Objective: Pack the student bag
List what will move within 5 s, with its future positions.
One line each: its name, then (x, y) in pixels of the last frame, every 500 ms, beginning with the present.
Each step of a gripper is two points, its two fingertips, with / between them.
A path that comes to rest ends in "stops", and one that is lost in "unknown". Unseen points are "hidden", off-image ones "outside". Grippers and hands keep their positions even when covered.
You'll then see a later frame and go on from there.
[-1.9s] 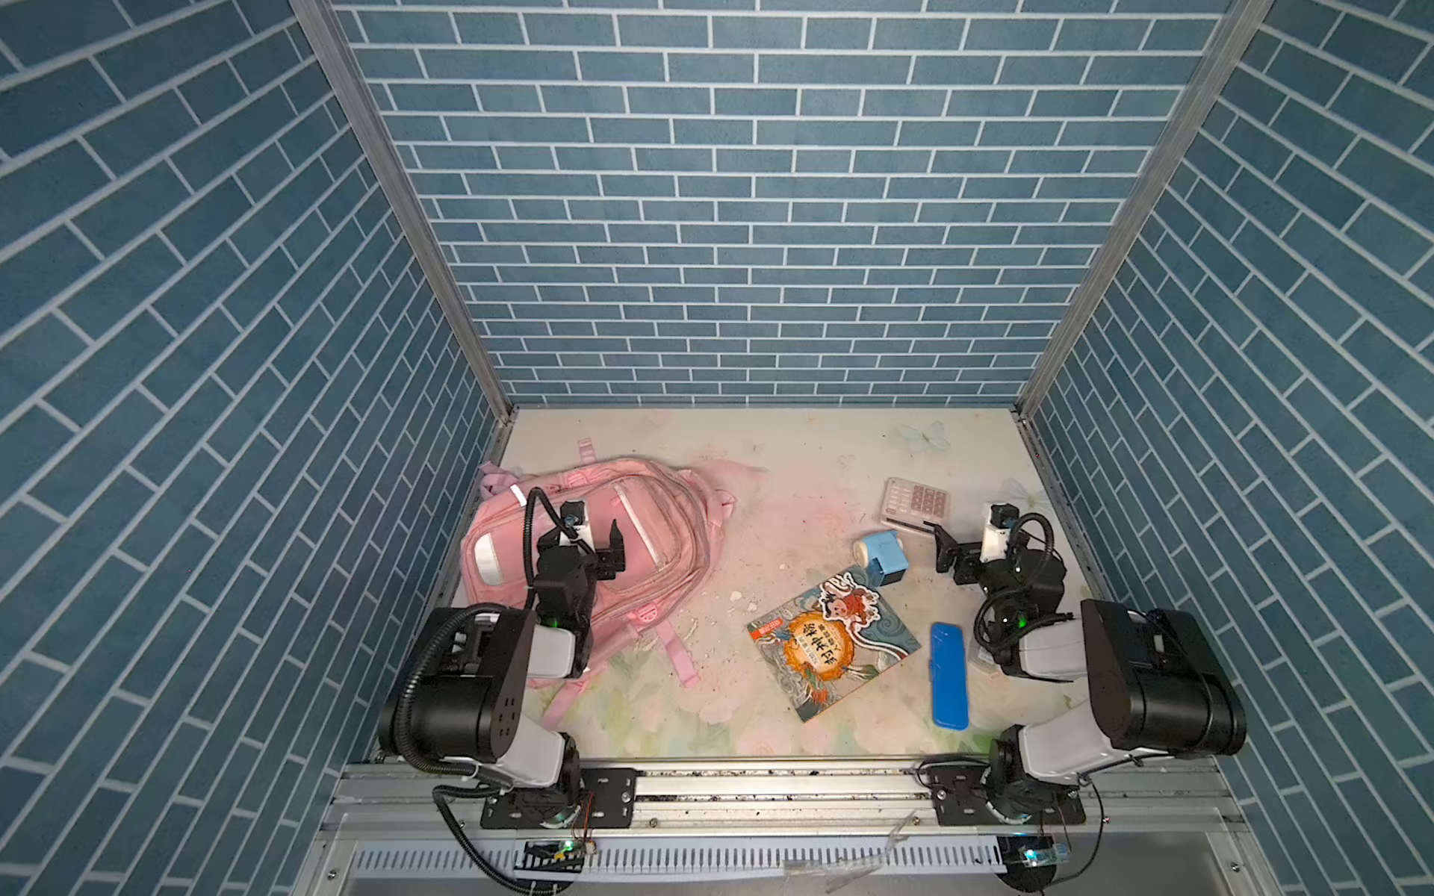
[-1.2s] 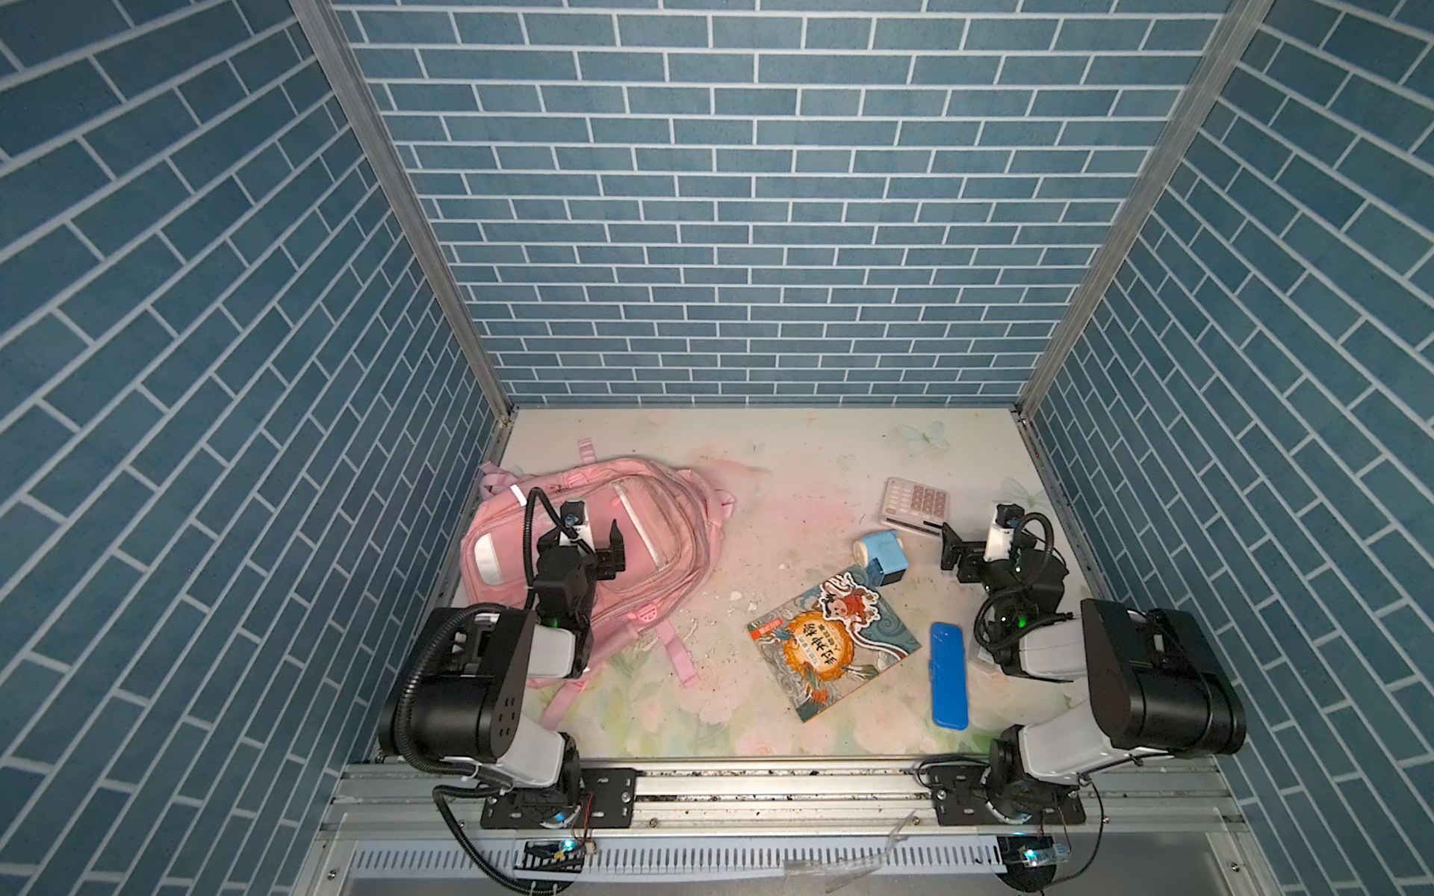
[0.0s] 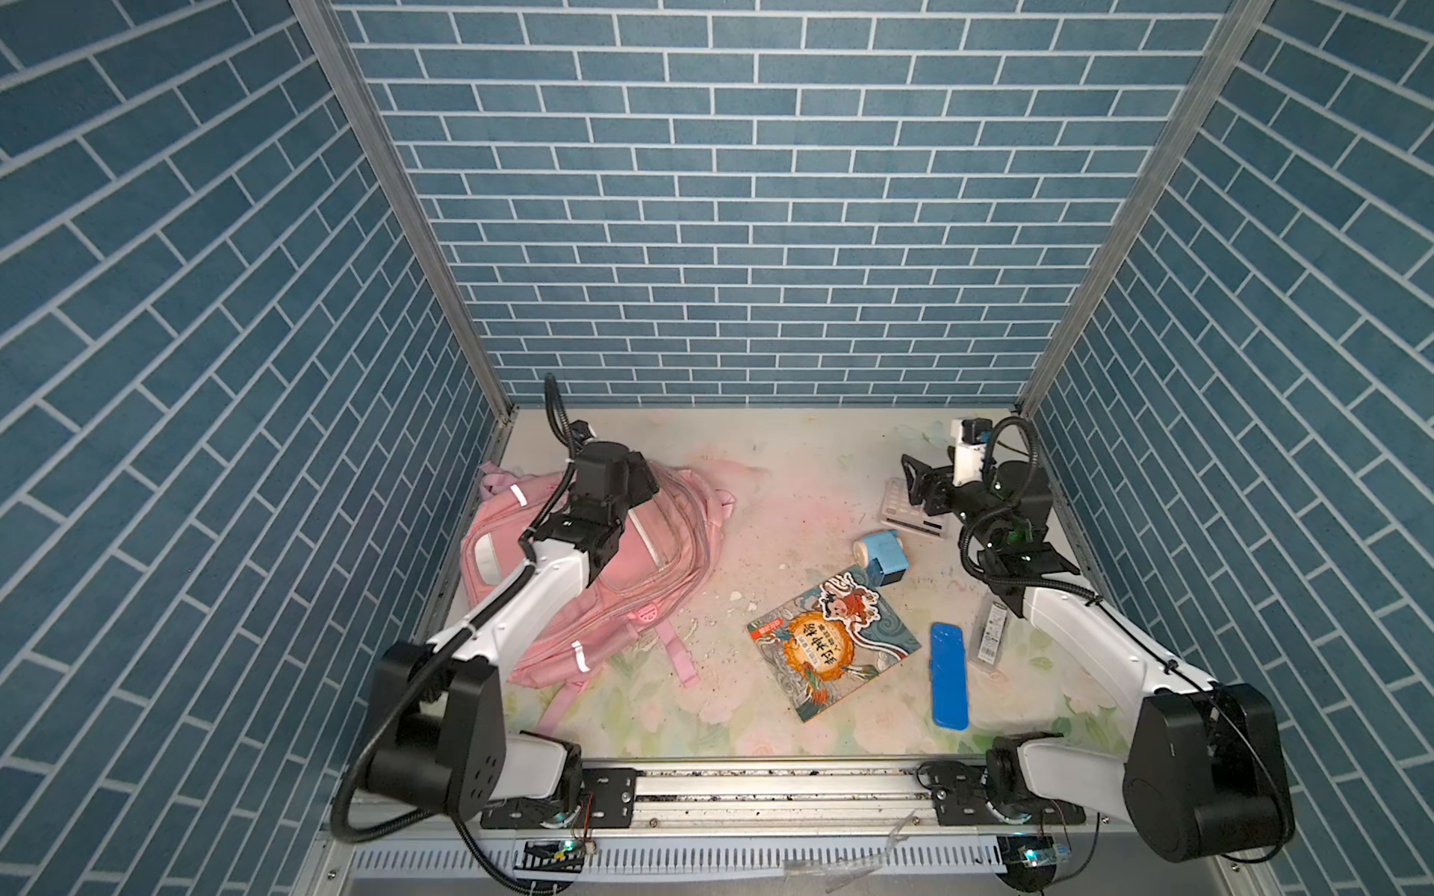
pink backpack: (589, 564) (589, 564) (596, 560) (657, 538) (683, 532) (669, 542) (646, 555) stops
robot's left gripper: (604, 479)/(641, 461) (628, 500)/(657, 485) (655, 484)/(656, 484) (704, 449)/(705, 450) (734, 454)/(735, 455) (710, 492)/(710, 493) (679, 519)/(700, 545) (691, 476)/(729, 478) (682, 482)/(716, 475) (681, 480)/(710, 473) (688, 483)/(688, 483)
robot's right gripper: (901, 458)/(944, 451) (837, 502)/(871, 490) (833, 503)/(862, 491) (818, 506)/(845, 493) (764, 537)/(786, 519) (824, 547)/(854, 527) (804, 529)/(835, 517) (809, 526)/(840, 515) (800, 541)/(829, 530) (782, 535)/(807, 522) (783, 539)/(807, 526)

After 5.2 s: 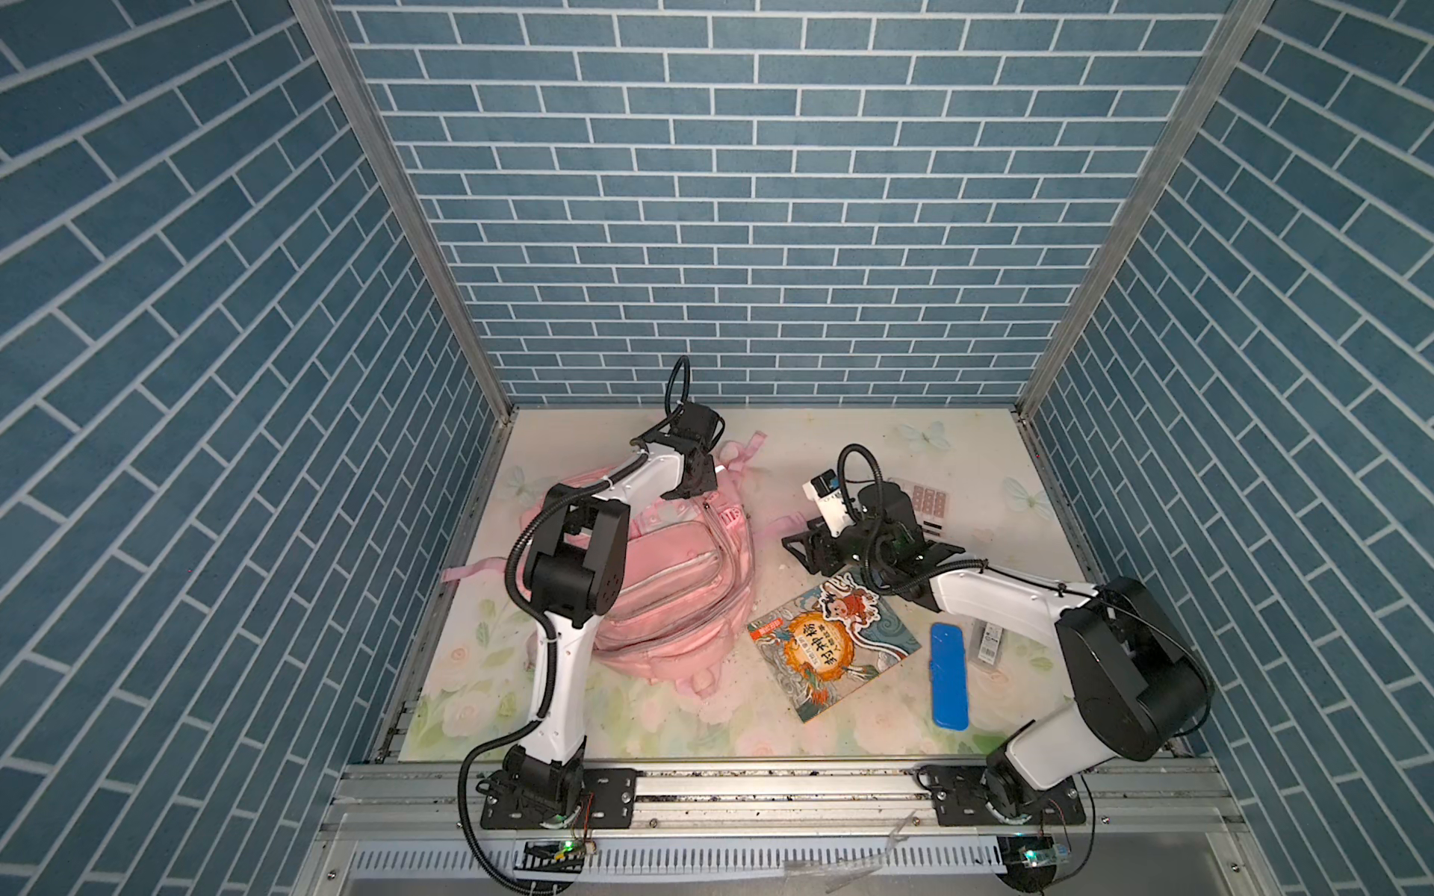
pink backpack: (641, 562) (654, 571) (666, 571) (670, 569) (674, 567) (673, 564) (669, 551) (670, 531) stops
robot's left gripper: (690, 485)/(692, 485) (705, 469)/(707, 469) (722, 474)/(724, 474) (727, 481)/(729, 482) (729, 468)/(731, 468) (731, 470)/(732, 470) (709, 448)/(710, 447) (687, 421)/(688, 420) (675, 430)/(702, 423) (696, 527)/(726, 543) (698, 554)/(727, 575)
robot's right gripper: (784, 541)/(807, 525) (782, 564)/(797, 536) (756, 567)/(765, 540) (756, 567)/(758, 545) (757, 565)/(757, 558) (762, 563)/(762, 558) (756, 559)/(757, 556) (751, 590)/(752, 587) (766, 577)/(767, 575) stops

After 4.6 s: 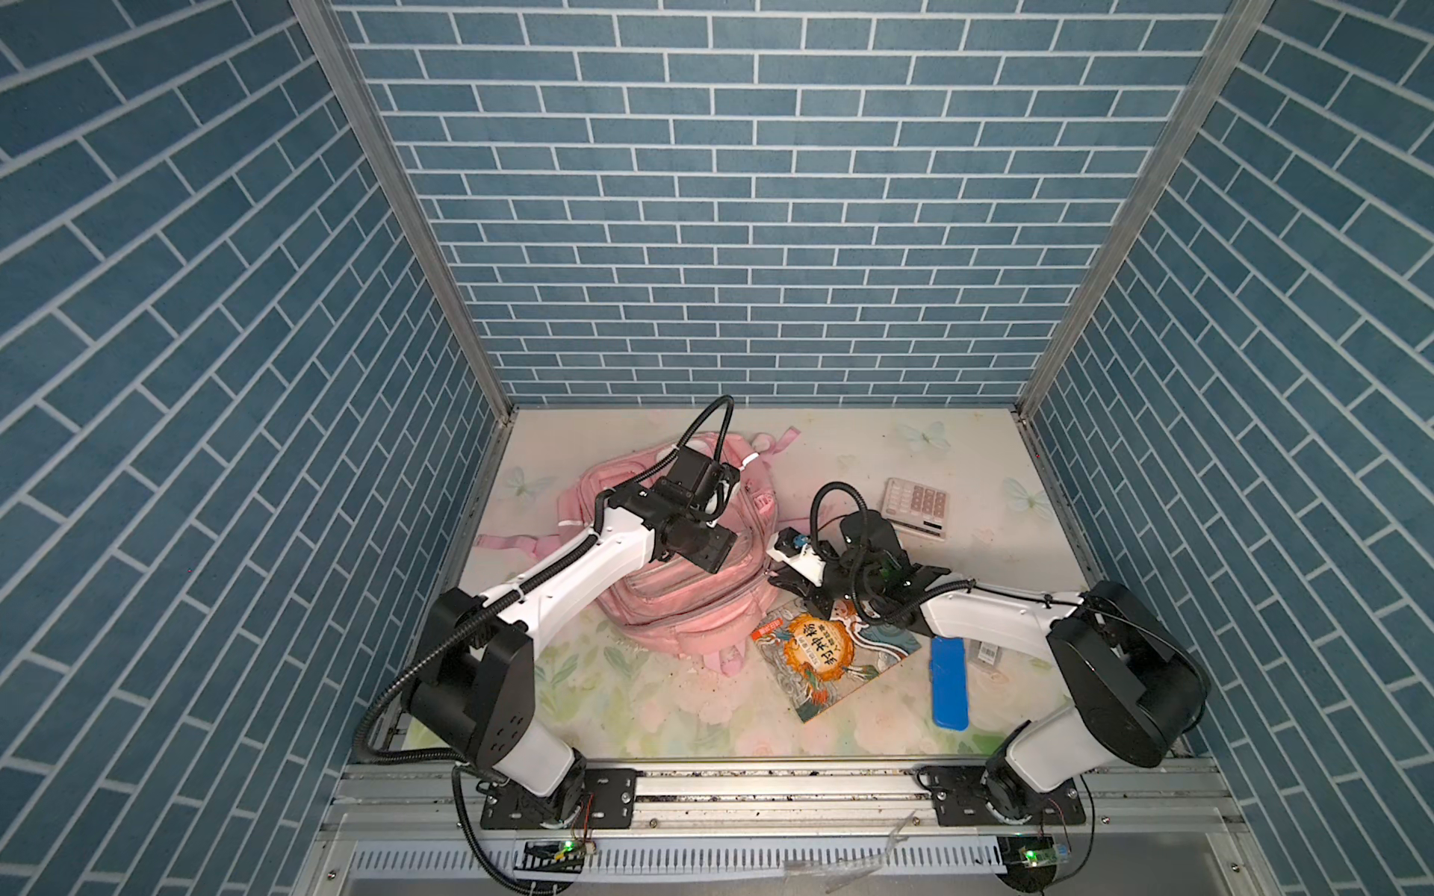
pink backpack: (672, 542) (673, 540) (674, 538) (670, 529) (670, 517) (676, 514) (683, 513) (688, 502) (695, 497) (700, 493) (705, 489)
robot's left gripper: (696, 534)/(726, 553) (698, 553)/(724, 572) (713, 544)/(714, 545) (705, 512)/(707, 512) (697, 488)/(698, 487) (709, 471)/(710, 471) (709, 454)/(709, 453) (710, 436)/(710, 435) (711, 437)/(712, 436) (709, 429)/(710, 428) (718, 425)/(719, 425)
robot's right gripper: (771, 579)/(772, 577) (771, 580)/(772, 578) (784, 550)/(785, 548) (768, 557)/(769, 555) (742, 568)/(744, 567) (782, 522)/(785, 521) (766, 530)/(768, 528) (752, 527)/(754, 525) (730, 540)/(732, 538) (751, 527)/(754, 525) (740, 537)/(742, 536)

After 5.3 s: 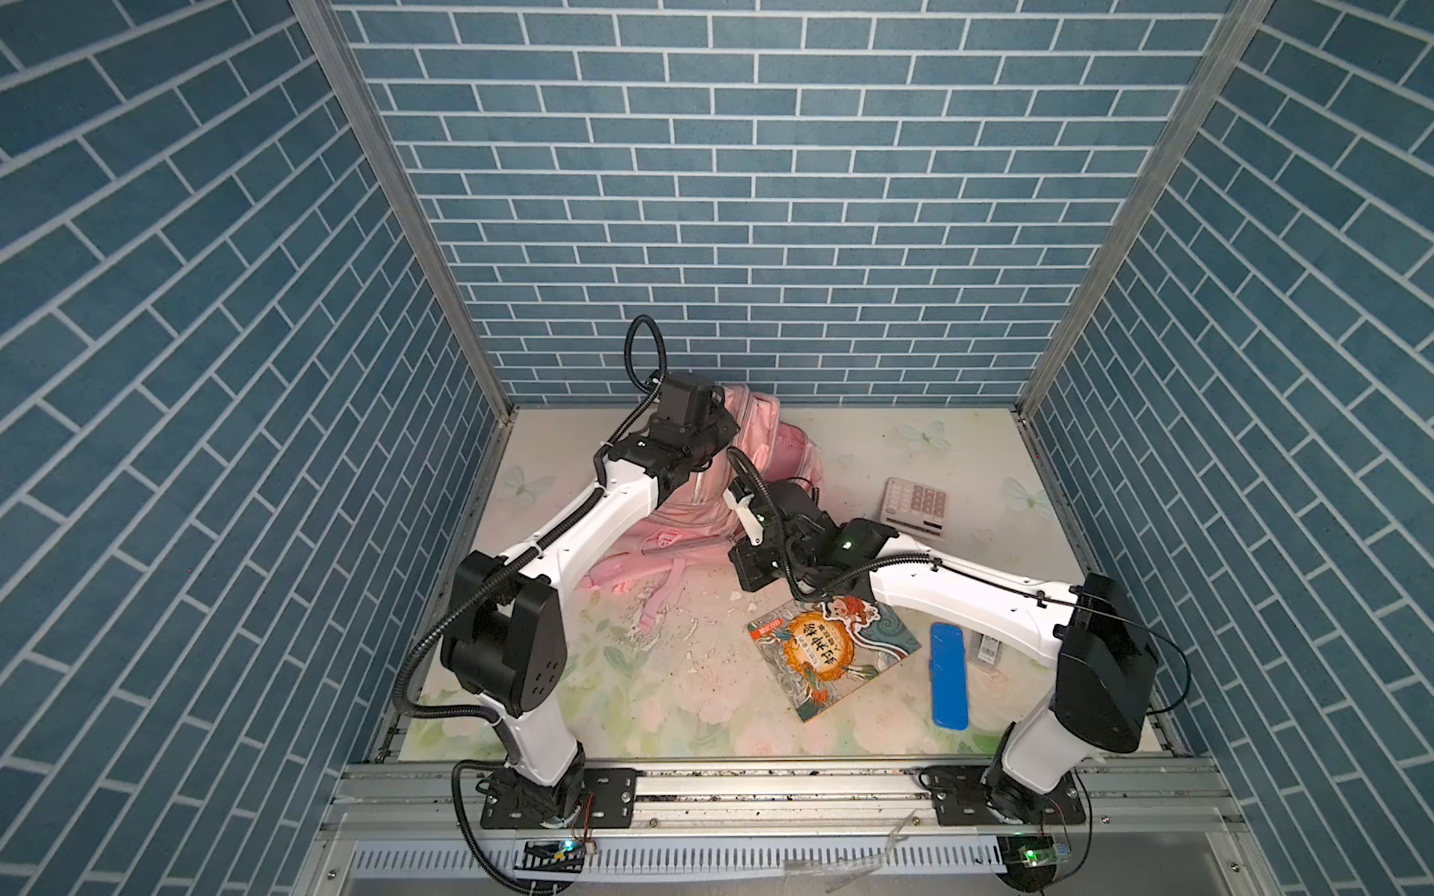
pink backpack: (708, 486) (708, 500) (704, 520) (701, 514) (699, 508) (723, 478) (736, 467) (735, 470) (710, 481) (680, 496) (664, 492)
robot's left gripper: (723, 420)/(723, 419) (704, 440)/(716, 429) (725, 486)/(760, 480) (740, 526)/(756, 528) (727, 482)/(728, 481) (735, 443)/(736, 442) (744, 418)/(745, 418) (732, 420)/(733, 420) (683, 438)/(685, 439) (653, 472)/(680, 475) (752, 522)/(780, 529)
robot's right gripper: (730, 557)/(732, 556) (783, 535)/(784, 533) (785, 536)/(787, 534) (787, 541)/(788, 540) (778, 533)/(780, 531) (765, 523)/(768, 521) (725, 550)/(727, 548) (697, 556)/(710, 539) (752, 510)/(780, 487) (835, 537)/(864, 542) (872, 612)/(897, 633)

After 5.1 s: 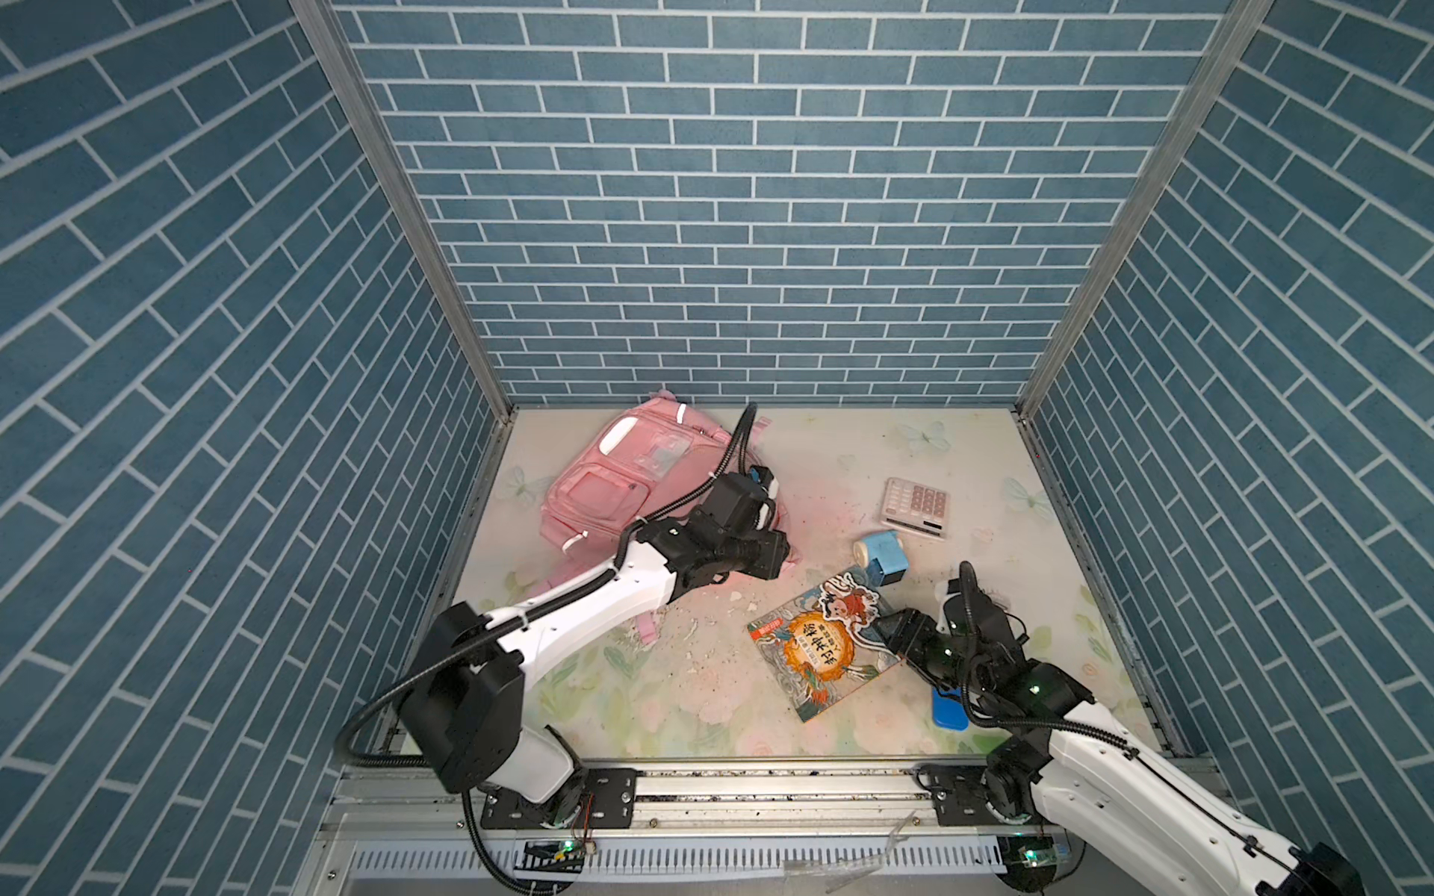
colorful illustrated book: (831, 641) (829, 640) (826, 638) (824, 635) (822, 629) (809, 580) (818, 528) (826, 477) (829, 442) (822, 434) (821, 432)
robot's left gripper: (763, 545)/(790, 552) (789, 592)/(809, 600) (793, 614)/(796, 615) (799, 613)/(799, 613) (796, 610)/(799, 611) (759, 521)/(788, 522) (749, 530)/(772, 513) (776, 507)/(790, 490) (782, 506)/(791, 492) (786, 486)/(786, 485) (784, 442)/(785, 442)
robot's right gripper: (875, 624)/(899, 646) (872, 635)/(895, 661) (869, 633)/(889, 657) (858, 629)/(874, 648) (851, 626)/(852, 628) (834, 576)/(835, 576) (869, 485)/(869, 486) (858, 463)/(858, 464) (848, 466)/(848, 467) (847, 472)/(852, 485) (889, 470)/(910, 486)

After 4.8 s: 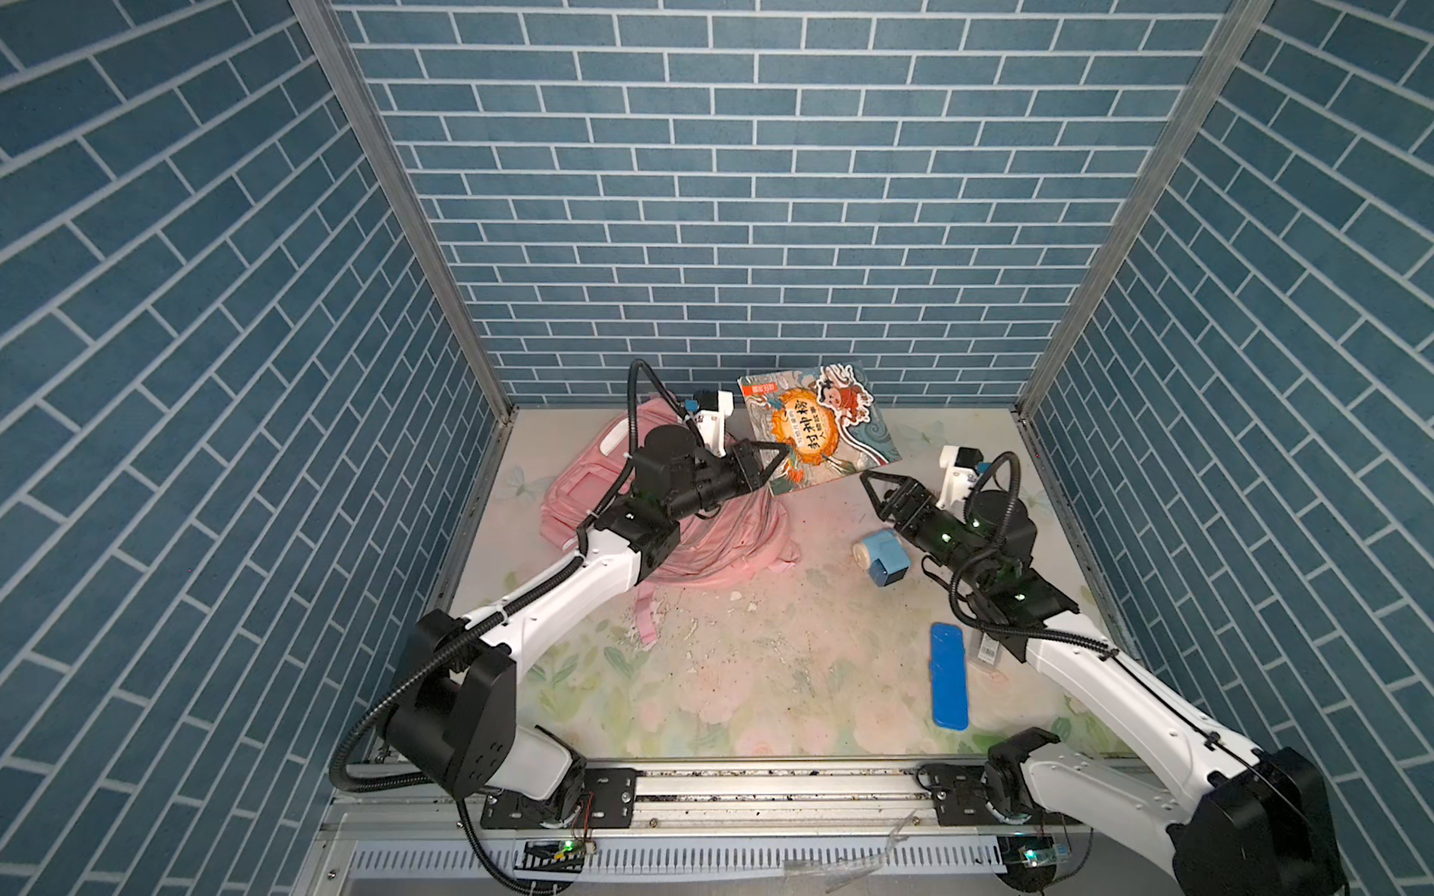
pink backpack: (661, 491) (661, 491) (661, 491) (661, 491) (661, 491) (661, 491) (663, 491) (665, 491) (698, 497) (712, 496) (724, 500)
colorful illustrated book: (818, 428) (826, 440) (832, 450) (838, 460) (834, 466) (870, 474) (878, 497) (886, 519) (877, 528) (829, 522) (773, 497)
robot's left gripper: (785, 448)/(786, 447) (790, 461)/(791, 461) (790, 462)/(791, 462) (793, 470)/(794, 470) (776, 476)/(778, 475) (703, 486)/(738, 492) (687, 518)/(720, 527) (709, 509)/(711, 509) (719, 451)/(721, 451) stops
robot's right gripper: (867, 474)/(888, 492) (873, 479)/(891, 489) (888, 476)/(901, 482) (880, 475)/(882, 480) (884, 475)/(884, 476) (919, 483)/(920, 483) (930, 515)/(931, 515) (926, 530)/(927, 531) (923, 542)/(923, 543) (864, 528)/(864, 530) (793, 499)/(794, 500)

